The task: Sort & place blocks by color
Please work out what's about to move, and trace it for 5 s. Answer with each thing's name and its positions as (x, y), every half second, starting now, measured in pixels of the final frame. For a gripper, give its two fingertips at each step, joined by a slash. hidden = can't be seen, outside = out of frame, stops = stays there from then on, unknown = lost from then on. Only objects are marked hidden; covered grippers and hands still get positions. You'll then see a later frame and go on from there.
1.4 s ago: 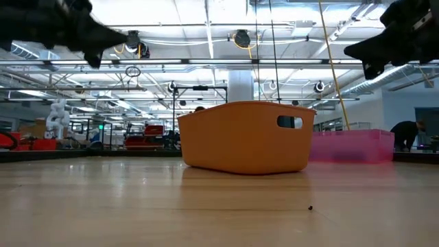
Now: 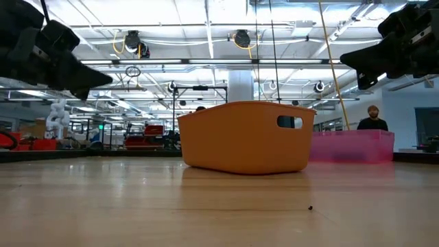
robot's left gripper: (112, 83)/(111, 83) (115, 63)/(115, 63) (107, 60)/(107, 60) (108, 62)/(107, 62) stops

